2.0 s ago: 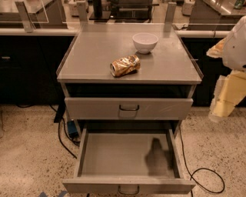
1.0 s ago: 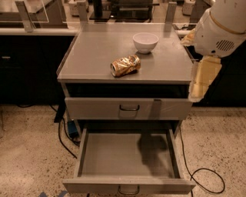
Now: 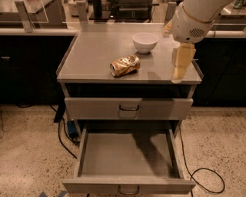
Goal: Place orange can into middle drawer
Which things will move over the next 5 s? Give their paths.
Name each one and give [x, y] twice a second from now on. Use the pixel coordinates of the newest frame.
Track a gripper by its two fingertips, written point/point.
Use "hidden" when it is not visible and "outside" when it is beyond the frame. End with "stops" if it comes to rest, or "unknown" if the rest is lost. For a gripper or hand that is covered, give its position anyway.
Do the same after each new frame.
robot gripper: [176, 81]/[163, 32] [169, 76]/[154, 28] [153, 68]/[134, 23] [140, 72]/[122, 29] [134, 81]/[118, 42] [134, 82]/[119, 45] [136, 83]/[124, 52] [135, 83]/[124, 54] [133, 80]/[124, 55] [130, 75]/[125, 57] [130, 74]/[125, 58]

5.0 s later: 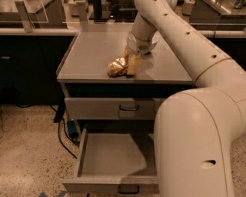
crumpled orange can: [123, 66] [123, 64] [122, 58] [123, 70] [123, 74] [122, 80] [125, 88] [130, 105] [130, 111] [133, 123] [142, 144]
robot gripper: [130, 74]/[125, 58] [130, 73]/[126, 56] [131, 69]/[126, 51] [131, 81]/[127, 62] [131, 85]/[127, 66] [130, 91]/[126, 71] [132, 101]/[130, 79] [136, 118]/[134, 97] [136, 124]/[134, 103] [140, 135]/[137, 115] [149, 155]/[146, 137]

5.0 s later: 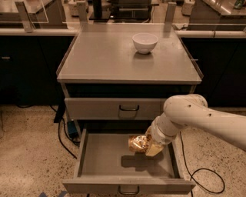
crumpled orange can: [142, 144] [144, 144] [149, 147] [147, 153] [145, 154] [140, 153] [138, 152] [138, 158] [135, 159] [130, 157] [129, 156]
robot gripper: [149, 155]/[146, 137] [151, 156]/[148, 137] [153, 159]/[153, 140] [151, 165]/[151, 146] [149, 166]/[149, 147] [142, 164]/[144, 147] [140, 164]/[143, 147] [140, 170]/[142, 153] [136, 170]/[139, 153] [132, 167]/[135, 151] [130, 166]/[133, 151]

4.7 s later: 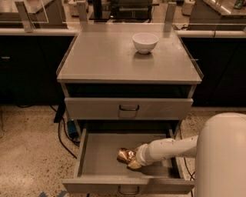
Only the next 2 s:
robot gripper: [130, 166]/[133, 151] [130, 166]/[133, 151] [130, 165]/[133, 151] [130, 167]/[135, 147] [130, 175]/[138, 142]

